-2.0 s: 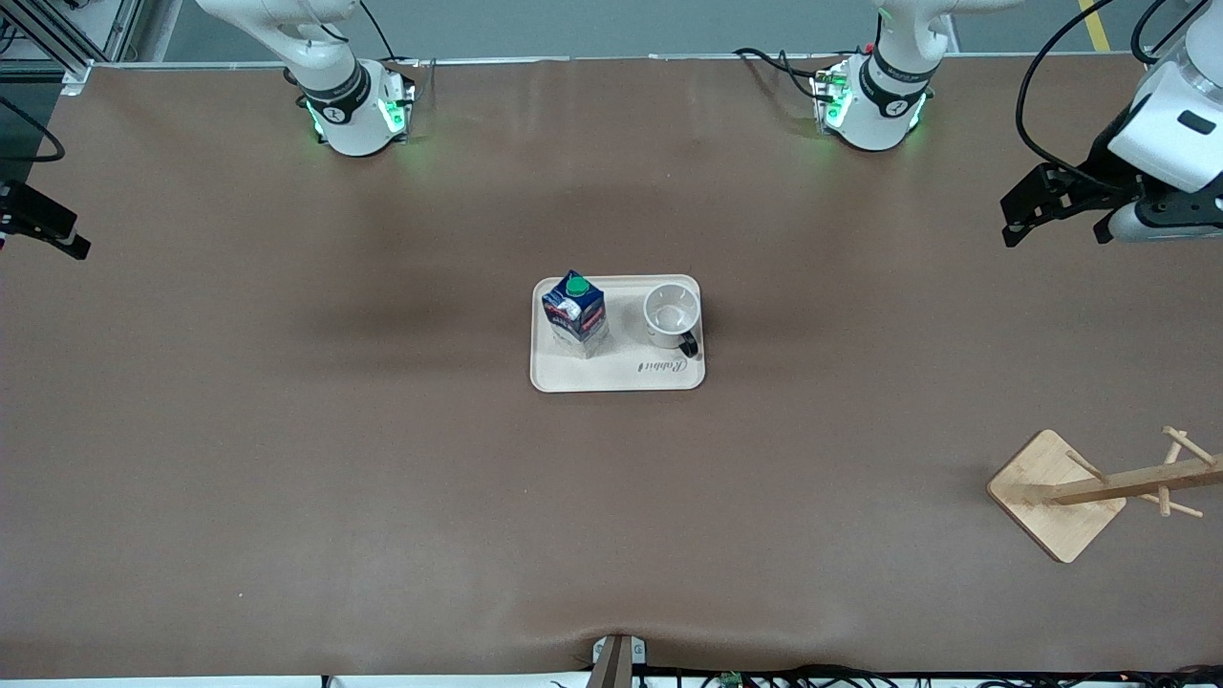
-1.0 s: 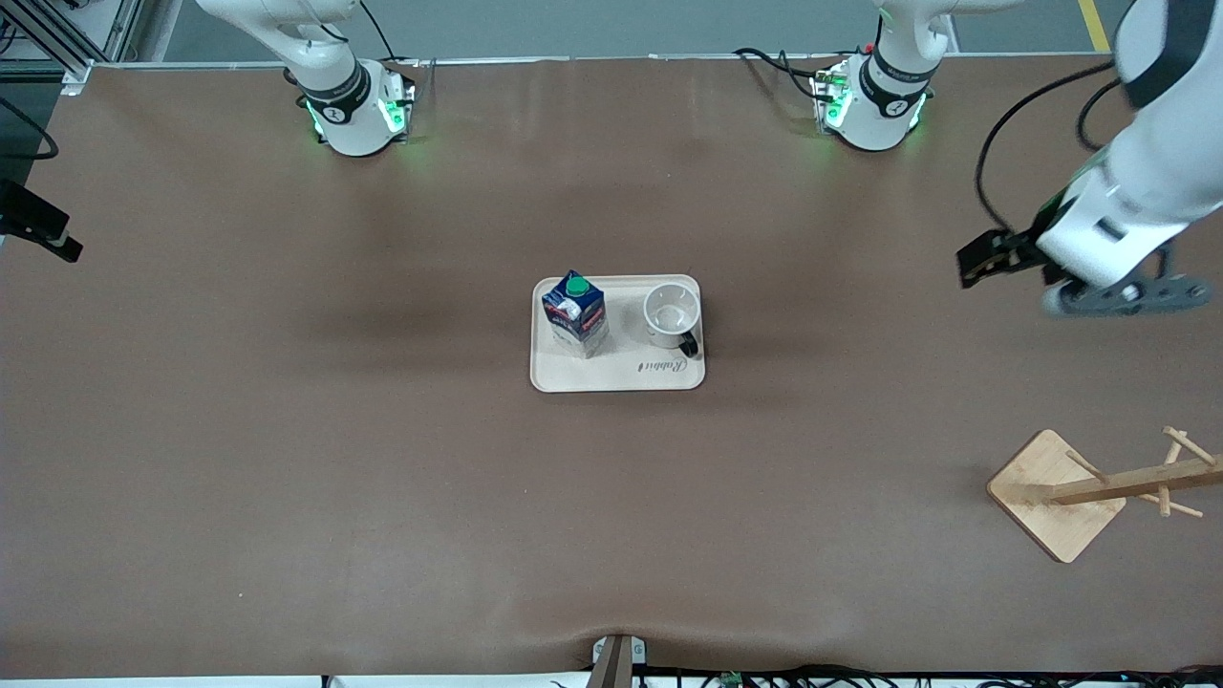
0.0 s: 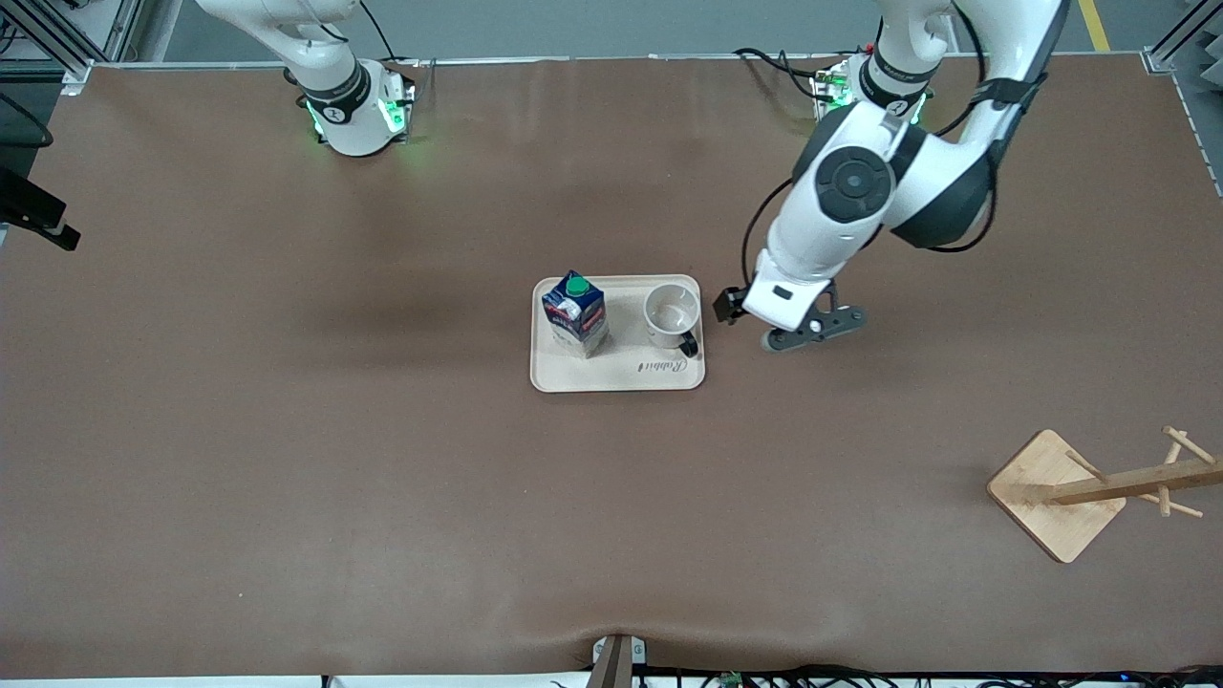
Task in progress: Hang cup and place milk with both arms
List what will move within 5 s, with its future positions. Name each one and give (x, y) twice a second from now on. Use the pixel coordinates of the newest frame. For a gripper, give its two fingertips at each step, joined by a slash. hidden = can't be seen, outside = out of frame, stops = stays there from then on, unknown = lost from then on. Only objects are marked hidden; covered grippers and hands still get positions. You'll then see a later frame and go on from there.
white smiley mug: (671, 315) (671, 315) (671, 315) (669, 325) (709, 345) (750, 365) (867, 362) (984, 359) (1066, 362) (1108, 371) (1127, 392)
robot's left gripper: (730, 316)/(785, 301) (686, 317)/(734, 296) (672, 316)/(707, 299) (687, 315)/(691, 313) (700, 331)/(702, 330) (773, 354)/(776, 353) (919, 361)/(923, 361) (1030, 361)/(1034, 361) (1113, 358)/(1118, 359) (1145, 370)/(1149, 371) (1171, 394)/(1176, 395)
robot's right gripper: outside/(74, 243) outside/(67, 254) outside/(72, 273) (18, 279)/(97, 281) (97, 290)/(160, 288) (168, 312)/(229, 306) (287, 294)/(345, 308) (423, 287)/(473, 317) (495, 288)/(537, 324) (533, 279)/(574, 316) (553, 279)/(594, 312)

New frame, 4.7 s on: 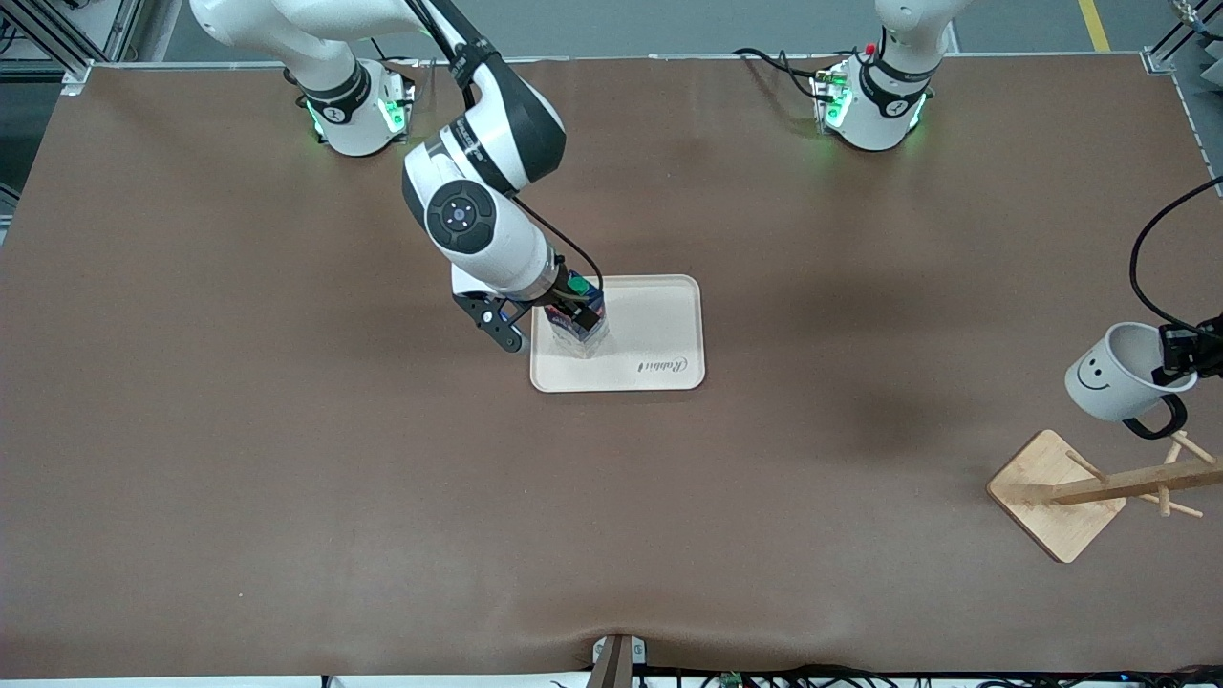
white smiley mug: (1124, 375) (1130, 404) (1136, 433) (1140, 457) stops
blue and white milk carton: (575, 313) (558, 316) (541, 318) (502, 327) (406, 350) (306, 362) (233, 354) (218, 352) (234, 344) (241, 344) (247, 344)
robot's left gripper: (1159, 381)/(1163, 382) (1166, 399)/(1170, 399) (1157, 404)/(1177, 408) (1118, 399)/(1182, 404) (1078, 362)/(1143, 358) (1077, 317)/(1148, 310) (1067, 299)/(1143, 295) (1052, 255)/(1132, 252) stops
robot's right gripper: (546, 281)/(586, 316) (557, 282)/(595, 315) (558, 291)/(588, 320) (482, 291)/(513, 320) (377, 328)/(413, 354) (259, 337)/(298, 356) (183, 330)/(222, 343) (184, 329)/(222, 338) (199, 320)/(235, 325) (209, 320)/(246, 325) (199, 318)/(250, 325)

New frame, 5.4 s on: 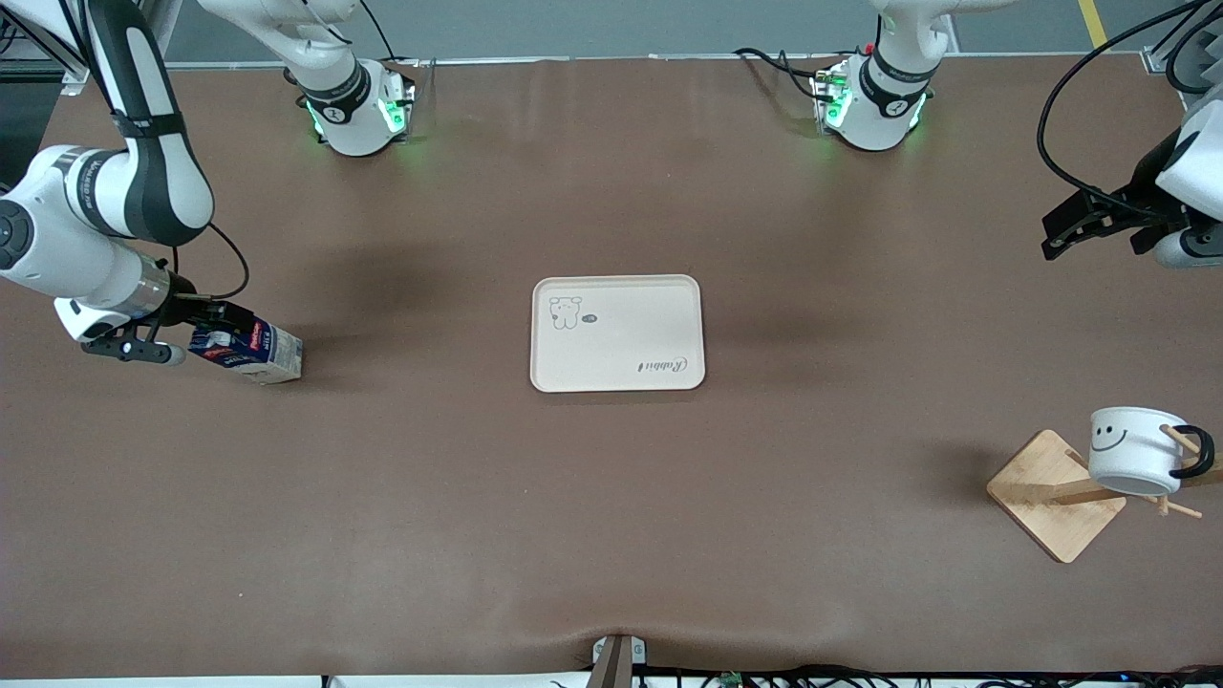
robot's right gripper: (196, 319)/(247, 326) (194, 319)/(246, 326) (147, 290)/(206, 296) (44, 328)/(121, 332) outside/(64, 285) (25, 212)/(107, 214) outside/(73, 207) stops

